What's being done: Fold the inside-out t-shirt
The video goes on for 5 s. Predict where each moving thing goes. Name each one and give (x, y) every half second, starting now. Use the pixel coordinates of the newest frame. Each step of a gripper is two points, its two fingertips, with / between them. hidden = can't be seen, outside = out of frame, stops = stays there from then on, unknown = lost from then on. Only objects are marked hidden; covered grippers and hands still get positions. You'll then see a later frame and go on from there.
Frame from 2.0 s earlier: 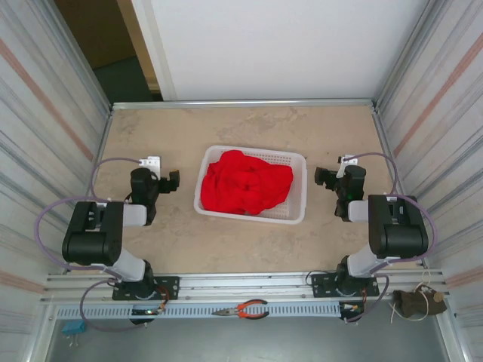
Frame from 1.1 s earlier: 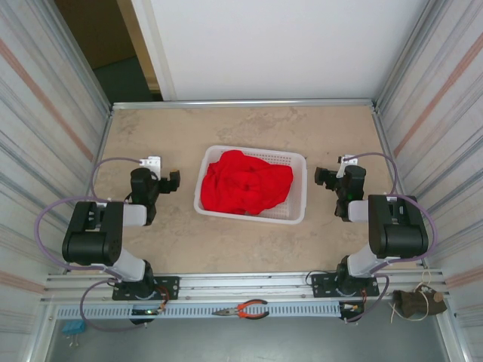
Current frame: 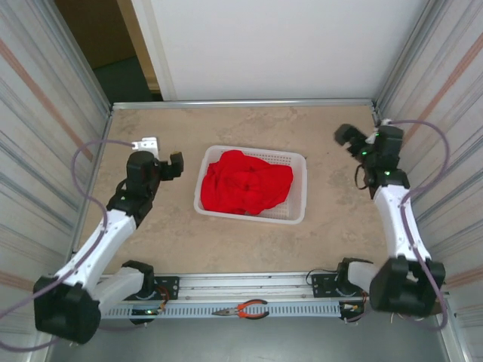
white plastic basket: (252, 185) (252, 185) (252, 185) (273, 147) (287, 127) (287, 127) (307, 140) (322, 142) (336, 141) (350, 140) (350, 140)
red t-shirt: (244, 183) (244, 183) (244, 183) (268, 145) (282, 124) (282, 124) (302, 137) (317, 139) (331, 139) (346, 139) (346, 139)
robot's left gripper: (146, 156)/(175, 154) (138, 188)/(165, 177) (131, 180)/(158, 165) (131, 184)/(157, 169) (136, 187)/(162, 173) (147, 187)/(173, 175) (152, 186)/(177, 174) (156, 187)/(182, 176) stops
robot's right gripper: (342, 130)/(362, 146) (228, 230)/(253, 220) (181, 235)/(207, 224) (218, 174)/(244, 176) (241, 140)/(266, 146) (288, 112)/(311, 123) (314, 140)/(337, 152) (299, 146)/(324, 158) (251, 156)/(277, 159) (287, 129)/(311, 137) (294, 118)/(318, 128)

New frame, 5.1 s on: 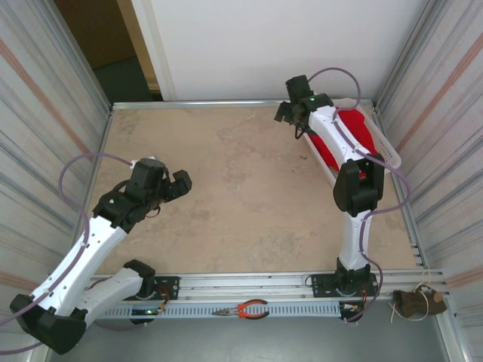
white plastic basket: (350, 140) (354, 140) (358, 140) (361, 140) (362, 139) (369, 139) (374, 139) (377, 140) (375, 136) (371, 128) (370, 123)
red t-shirt: (346, 139) (350, 139) (353, 139) (356, 139) (357, 138) (363, 137) (369, 137) (371, 137) (369, 132) (365, 122) (365, 118)
robot's left gripper: (159, 190)/(185, 180) (160, 190)/(186, 180) (160, 190)/(186, 179) (158, 192)/(185, 181) (160, 192)/(186, 181) (160, 192)/(187, 181) (161, 191)/(187, 180) (165, 187)/(191, 177) (167, 188)/(192, 178) (168, 188)/(193, 178) (171, 186)/(196, 177)
robot's right gripper: (284, 118)/(308, 127) (274, 133)/(298, 138) (304, 120)/(327, 128) (301, 120)/(325, 127) (281, 121)/(304, 126) (303, 120)/(326, 126) (297, 119)/(321, 125) (355, 135)/(376, 156) (370, 167)/(382, 191) (353, 142)/(367, 164) (360, 118)/(375, 140)

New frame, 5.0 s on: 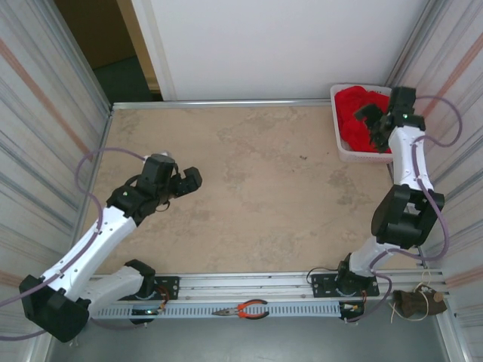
red t-shirt: (365, 118) (365, 118) (343, 104) (322, 90) (283, 134) (248, 181) (249, 180) (250, 180) (253, 170) (255, 139) (253, 131)
robot's left gripper: (171, 186)/(196, 177) (178, 186)/(203, 178) (182, 182)/(207, 174) (183, 175)/(208, 168) (184, 172)/(209, 166) (184, 179)/(208, 174) (185, 177)/(201, 170) (194, 167)/(204, 163) (199, 158)/(199, 158) (149, 70)/(149, 70) (160, 114)/(160, 114)
robot's right gripper: (359, 119)/(374, 141) (357, 109)/(373, 125) (353, 122)/(353, 122) (328, 28)/(328, 28) (273, 75)/(274, 75) (292, 133)/(292, 133) (300, 137)/(300, 137) (299, 138)/(299, 138) (304, 133)/(305, 133) (344, 69)/(344, 69) (326, 109)/(326, 109)

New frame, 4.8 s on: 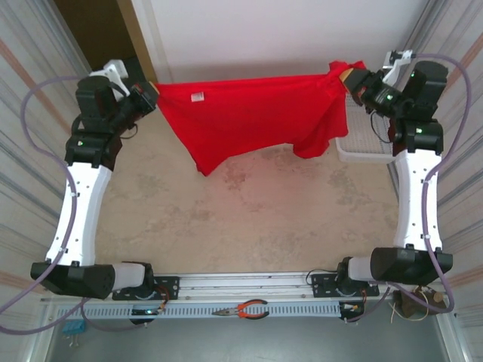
red t-shirt: (255, 113) (249, 164) (248, 177) stops
robot's left gripper: (154, 88)/(154, 88) (160, 128)/(160, 128) (158, 162)/(158, 162) (156, 165)/(156, 165) (156, 167)/(156, 167) (155, 167)/(155, 167) stops
robot's right gripper: (343, 75)/(343, 76) (285, 162)/(290, 166) (292, 183)/(305, 192) (277, 196)/(290, 202) (282, 189)/(282, 189) (305, 218)/(317, 224) (282, 204)/(290, 205) (278, 204)/(283, 204) (297, 195)/(297, 195) (311, 207)/(320, 210) (283, 212)/(290, 214)

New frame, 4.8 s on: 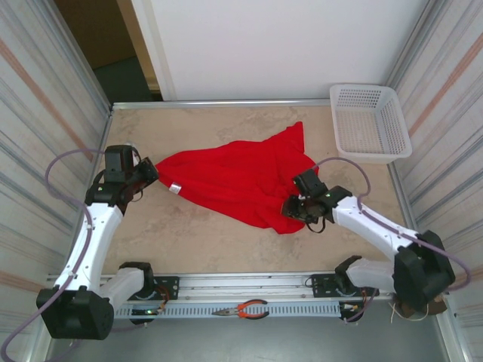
red t-shirt: (250, 179) (250, 179) (251, 175) (253, 171) (232, 167) (190, 163) (148, 159) (138, 159) stops
robot's left gripper: (152, 169)/(152, 169) (152, 170)/(152, 170) (152, 170)/(152, 170) (152, 170)/(152, 170) (142, 101)/(142, 100) (109, 49)/(109, 49) (133, 96)/(133, 96) (135, 91)/(135, 91) (135, 91)/(135, 91) (136, 97)/(136, 97) (136, 98)/(136, 98)
robot's right gripper: (286, 211)/(295, 214) (279, 212)/(287, 215) (282, 214)/(289, 216) (284, 216)/(284, 216) (332, 83)/(332, 83) (392, 41)/(392, 41) (267, 176)/(276, 180) (207, 178)/(221, 181) (170, 189)/(180, 191) (167, 187)/(175, 188) (165, 186)/(173, 187)

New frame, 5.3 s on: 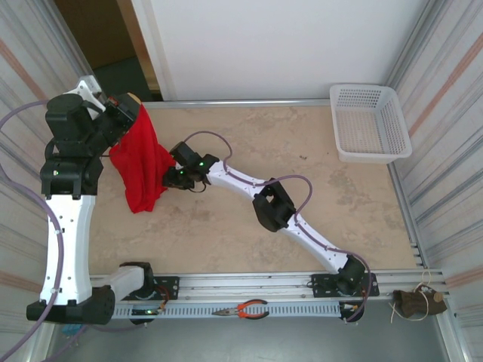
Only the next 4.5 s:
red t-shirt: (140, 160) (167, 147) (195, 134) (210, 122) (222, 111) (234, 108) (240, 129) (234, 156) stops
robot's left gripper: (137, 99)/(137, 99) (137, 102)/(137, 102) (133, 97)/(133, 97) (132, 85)/(132, 85) (146, 55)/(146, 55) (124, 32)/(124, 32) (179, 172)/(179, 172) (193, 194)/(216, 191) (188, 141)/(210, 134) (177, 169)/(199, 161)
robot's right gripper: (164, 185)/(170, 186) (168, 186)/(168, 186) (254, 68)/(254, 68) (340, 44)/(340, 44) (321, 34)/(321, 34) (337, 16)/(337, 16) (311, 162)/(311, 162) (320, 168)/(330, 177) (289, 161)/(301, 169) (280, 161)/(291, 169)

